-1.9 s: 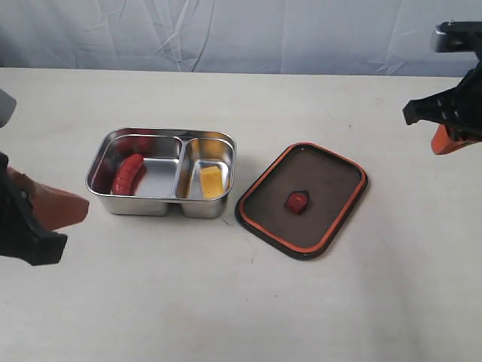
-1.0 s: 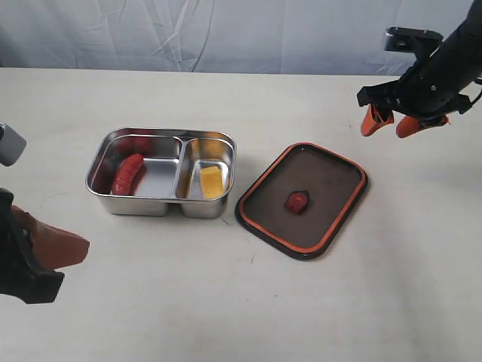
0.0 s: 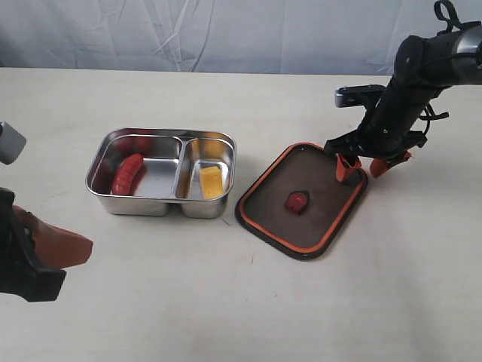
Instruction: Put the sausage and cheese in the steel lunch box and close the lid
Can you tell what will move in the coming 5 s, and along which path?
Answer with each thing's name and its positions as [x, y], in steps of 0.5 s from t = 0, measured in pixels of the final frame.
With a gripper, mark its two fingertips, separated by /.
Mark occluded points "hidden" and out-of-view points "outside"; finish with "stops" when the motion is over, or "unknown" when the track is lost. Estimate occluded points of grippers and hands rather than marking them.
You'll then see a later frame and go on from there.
dark translucent lid with orange seal: [302, 201] [306, 185] [311, 169] [313, 134] [278, 101] [273, 100] [268, 90] [267, 89] [263, 89] [257, 88] [244, 89]
robot's left gripper: [88, 252]/[89, 252] [88, 252]/[89, 252] [92, 251]/[93, 251] [91, 190]/[125, 188] [103, 157]/[135, 133] [143, 151]/[173, 132] [151, 126]/[181, 106] [177, 111]/[206, 90] [194, 102]/[223, 81] [208, 95]/[236, 76] [220, 85]/[228, 81]
robot's right gripper: [339, 177]/[372, 173] [356, 177]/[366, 176] [360, 167]/[369, 166] [370, 116]/[380, 116] [338, 96]/[346, 99] [333, 99]/[341, 101] [329, 94]/[337, 97] [326, 92]/[334, 96] [326, 92]/[334, 95] [320, 89]/[328, 93] [301, 92]/[309, 95]

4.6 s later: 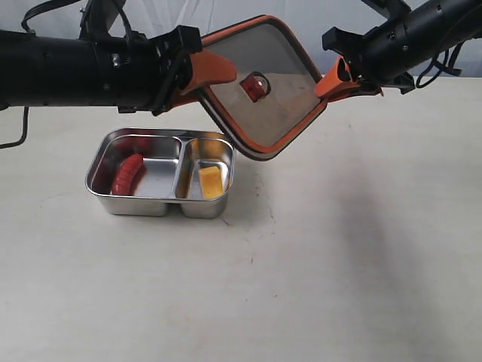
dark translucent lid with orange seal: [256, 87] [241, 90] [241, 97] [212, 103] [189, 88] [212, 97] [217, 92] [218, 89] [217, 89] [216, 81] [225, 75]
robot's left gripper: [212, 88]/[237, 70] [219, 86]/[227, 82] [219, 93]/[227, 91] [199, 98]/[206, 104] [162, 73]/[167, 85] [198, 85]/[202, 97] [197, 75]/[200, 88] [201, 75]/[205, 89] [200, 75]/[203, 88] [200, 67]/[203, 80] [205, 65]/[210, 78]
robot's right gripper: [314, 91]/[322, 95] [301, 92]/[309, 94] [289, 85]/[319, 95] [327, 52]/[353, 74] [332, 11]/[342, 52] [328, 34]/[331, 75] [325, 49]/[326, 88] [308, 55]/[311, 94] [307, 50]/[313, 87] [331, 71]/[338, 94] [344, 76]/[358, 94]

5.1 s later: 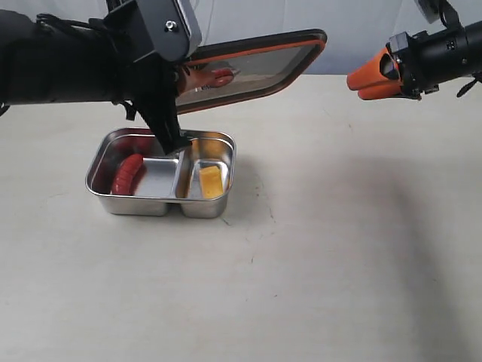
dark translucent lid with orange seal: [227, 75] [234, 72] [212, 72] [191, 79] [183, 52] [174, 43] [173, 31] [173, 28] stops
robot's left gripper: [207, 62]/[212, 75] [210, 63]/[217, 74] [195, 50]/[202, 62] [170, 75]/[171, 90] [163, 39]/[161, 54] [161, 27]/[157, 41] [160, 14]/[157, 29] [160, 13]/[157, 28] [160, 10]/[157, 25] [160, 13]/[159, 29] outside/[154, 40]
robot's right gripper: [346, 83]/[360, 94] [348, 86]/[356, 81] [306, 86]/[315, 69] [341, 45]/[351, 59] [328, 39]/[337, 75] [288, 40]/[294, 78] [261, 24]/[265, 66] [238, 17]/[241, 60] [231, 24]/[232, 42] [231, 22]/[232, 40] [230, 21]/[231, 35]

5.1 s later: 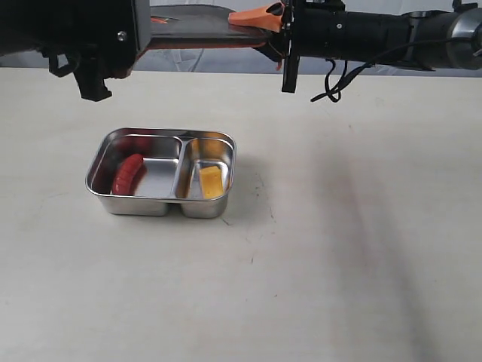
dark translucent lid with orange seal: [169, 27] [183, 43] [203, 53] [226, 40] [226, 45] [218, 59] [195, 70] [217, 61] [334, 22] [338, 17] [344, 19]
robot's left gripper: outside/[151, 34] [144, 2]/[142, 83] [136, 19]/[139, 100] outside [30, 18]/[64, 15] [3, 73]/[34, 55] outside/[30, 52] [6, 68]/[36, 51] [7, 68]/[37, 51] outside/[31, 60] outside/[30, 60]
robot's right gripper: [229, 20]/[229, 34] [235, 22]/[236, 35] [256, 20]/[256, 32] [278, 6]/[279, 18] outside [277, 40]/[281, 50] [233, 24]/[240, 34] [231, 10]/[241, 13] outside outside outside

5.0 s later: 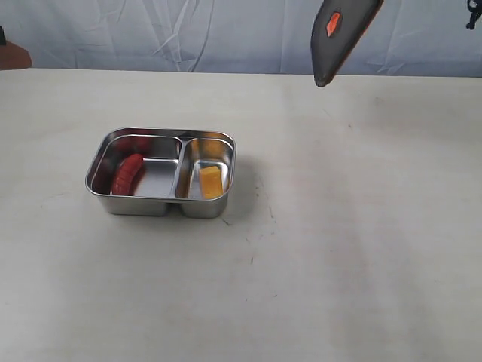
dark translucent lid with orange seal: [345, 19] [298, 23] [200, 23] [189, 56] [177, 89] [165, 121] [164, 134] [162, 147] [162, 155] [163, 160] [163, 161]
robot's right gripper: outside outside outside [216, 39]/[221, 45] [226, 66]/[228, 74] [222, 101]/[225, 110] [219, 126]/[222, 134] [213, 131]/[216, 138] [212, 145]/[216, 156] [197, 147]/[207, 167] [186, 152]/[197, 172]

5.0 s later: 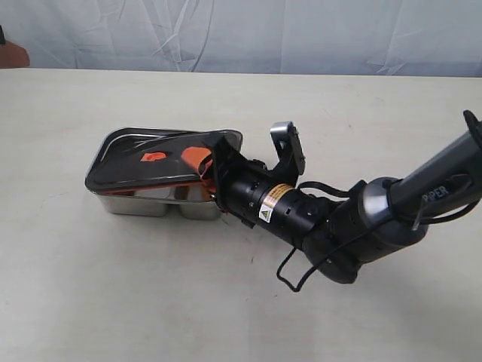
robot's left gripper: outside/[28, 59] outside/[25, 56] outside/[18, 37] [22, 68]/[49, 51] [81, 121]/[105, 110] [86, 129]/[114, 122] [87, 125]/[105, 120] [87, 122]/[95, 119] [87, 119]/[88, 119] [94, 134]/[94, 134] [99, 146]/[99, 146]
robot's right gripper: [186, 152]/[197, 172] [189, 159]/[204, 178] [196, 171]/[214, 189] [218, 200]/[240, 214] [217, 188]/[240, 202] [245, 180]/[246, 180] [251, 157]/[251, 157] [244, 155]/[244, 155] [235, 153]/[235, 153] [238, 171]/[238, 171] [229, 169]/[229, 169]

